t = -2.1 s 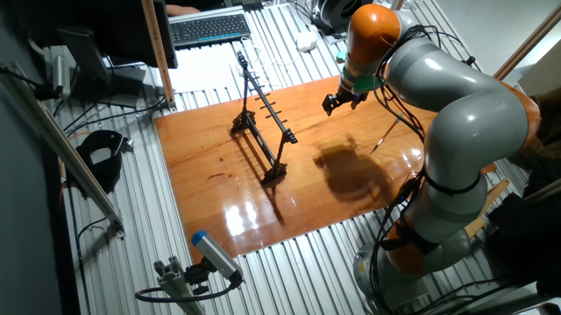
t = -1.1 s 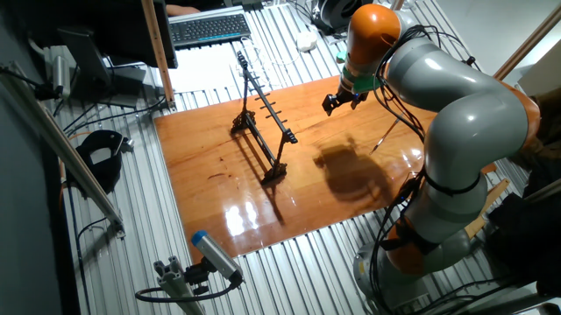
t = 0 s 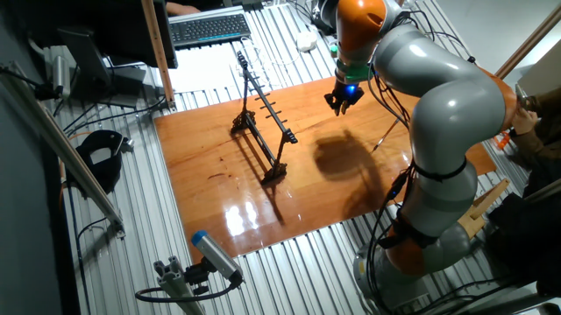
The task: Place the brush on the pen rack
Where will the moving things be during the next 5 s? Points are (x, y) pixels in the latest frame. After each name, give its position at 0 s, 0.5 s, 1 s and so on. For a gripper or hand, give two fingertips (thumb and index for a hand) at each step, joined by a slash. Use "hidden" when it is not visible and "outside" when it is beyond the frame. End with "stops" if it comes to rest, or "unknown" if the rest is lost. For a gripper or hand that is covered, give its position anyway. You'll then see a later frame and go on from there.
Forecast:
thin calligraphy brush: (387, 134) (387, 134) (387, 134) (387, 134) (387, 134) (387, 134) (387, 134) (389, 135) (386, 132) (388, 123) (389, 107)
hand on the left: (523, 103)/(518, 98) (525, 104)/(519, 99) (530, 101)/(524, 96) (539, 128)/(536, 133) (536, 132)/(532, 136) outside (402, 116)/(401, 113) (402, 116)/(400, 113) (401, 115)/(399, 111) (400, 113)/(399, 109) (398, 108)/(400, 103)
hand on the right: (528, 112)/(519, 108) (529, 111)/(520, 108) (535, 108)/(525, 101) (543, 129)/(538, 134) (531, 146)/(523, 152) (514, 163)/(505, 173) stops
gripper: (335, 113)/(341, 112) (338, 113)/(338, 113) (338, 113)/(338, 113) (339, 113)/(339, 113) (348, 114)/(351, 114) (362, 118)/(364, 118) (376, 119)/(376, 119) (386, 115)/(386, 115) (381, 110)/(381, 110) (374, 107)/(374, 107) (373, 107)/(375, 108)

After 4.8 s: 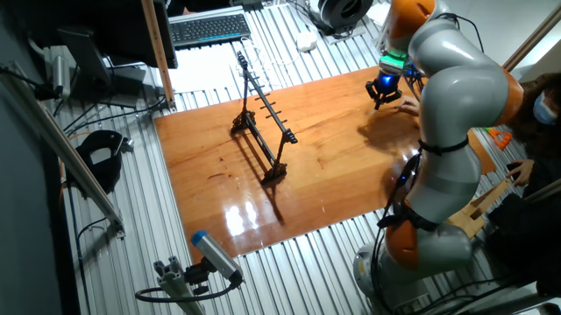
thin calligraphy brush: (389, 108) (389, 105) (387, 122) (387, 120) (387, 118) (388, 117) (388, 116) (388, 116) (378, 110) (368, 106) (363, 108)
hand on the left: (398, 108)/(401, 104) (399, 107)/(398, 102) (399, 117)/(397, 112) (399, 117)/(398, 112) (400, 117)/(398, 112) (401, 117)/(399, 112) (402, 116)/(400, 111) (403, 115)/(401, 110) (470, 123)/(468, 119) (524, 130)/(520, 127) (522, 119)/(518, 116)
hand on the right: (515, 164)/(507, 175) (515, 164)/(507, 175) (515, 164)/(507, 175) (515, 164)/(507, 175) (515, 164)/(507, 175) (515, 164)/(507, 175) (515, 164)/(507, 175) (515, 164)/(507, 175) (524, 152)/(516, 162) (533, 138)/(526, 146) (532, 118)/(523, 121)
gripper: (374, 107)/(374, 107) (373, 108)/(380, 110) (383, 109)/(391, 111) (374, 105)/(382, 107) (369, 110)/(378, 114) (373, 113)/(385, 118) (377, 115)/(385, 118) (381, 116)/(383, 117) (372, 110)/(374, 111) (363, 110)/(365, 111) (359, 110)/(361, 111)

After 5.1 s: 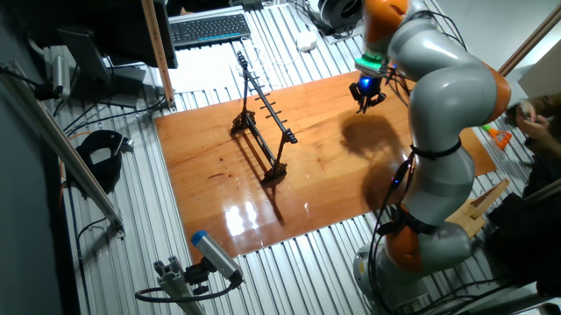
thin calligraphy brush: (363, 108) (363, 110) (363, 112) (357, 108) (342, 100) (329, 99) (319, 103) (312, 105) (307, 107) stops
hand on the left: (521, 114)/(517, 110) outside outside outside (506, 108)/(499, 105) (505, 108)/(497, 105) (504, 109)/(497, 106) (504, 110)/(496, 108) stops
hand on the right: (529, 115)/(520, 116) (517, 123)/(507, 127) (515, 129)/(505, 132) (511, 118)/(500, 123) stops
gripper: (360, 110)/(361, 111) (359, 110)/(361, 110) (359, 110)/(361, 110) (353, 107)/(355, 108) (339, 100)/(341, 101) (326, 99)/(328, 100) (315, 104)/(317, 105) (303, 110)/(305, 111) (297, 111)/(298, 112) stops

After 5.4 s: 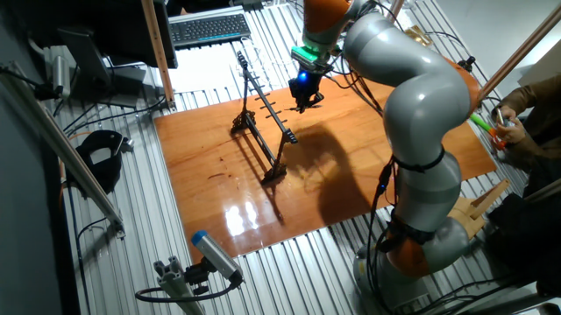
gripper: (299, 110)/(300, 111) (296, 109)/(297, 111) (291, 107)/(293, 109) (291, 106)/(293, 108) (289, 110)/(291, 111) (290, 107)/(292, 109) (289, 108)/(291, 109) stops

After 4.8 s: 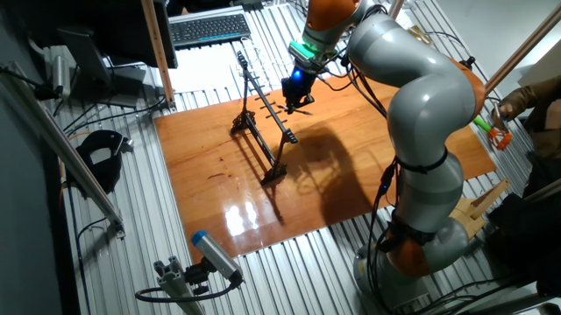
thin calligraphy brush: (294, 110) (293, 111) (292, 114) (286, 122) (280, 130) (287, 141) (297, 130) (302, 120) (302, 115) stops
hand on the left: (502, 113)/(496, 114) (502, 113)/(496, 114) (502, 113)/(496, 114) (503, 112)/(496, 112) (503, 112)/(496, 111) (503, 112)/(496, 111) (503, 112)/(496, 111) (503, 112)/(496, 111) (503, 112)/(496, 110) (510, 114)/(503, 117) (514, 120)/(511, 128)
hand on the right: outside outside outside outside (510, 122)/(497, 124) (511, 122)/(498, 124) (512, 121)/(499, 124) (511, 121)/(498, 123) (510, 121)/(497, 123) (517, 120)/(508, 121) (528, 121)/(522, 125)
gripper: (287, 111)/(289, 112) (286, 111)/(287, 112) (285, 114)/(287, 115) (285, 116)/(286, 117) (284, 115)/(286, 117) (284, 113)/(286, 115) (284, 111)/(286, 113) (287, 107)/(288, 108) (298, 100)/(298, 100) (310, 96)/(310, 96) (311, 96)/(311, 96)

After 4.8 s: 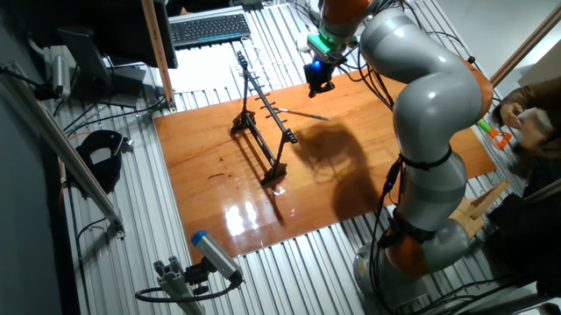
hand on the left: (517, 118)/(512, 126) (508, 123)/(509, 132) (486, 125)/(479, 125) (483, 124)/(477, 124) (484, 124)/(477, 125) (486, 124)/(480, 125) (489, 122)/(483, 124) (456, 134)/(452, 130) (399, 132)/(394, 126) (330, 119)/(325, 114) (336, 116)/(332, 110)
hand on the right: (528, 121)/(522, 125) outside outside outside outside outside (555, 134)/(550, 144) (545, 140)/(539, 151) outside outside outside
gripper: (311, 96)/(311, 96) (311, 96)/(311, 96) (311, 96)/(311, 96) (310, 94)/(311, 96) (307, 91)/(310, 97) (307, 90)/(310, 100) (308, 91)/(312, 101) (309, 92)/(312, 103) (307, 94)/(311, 104) stops

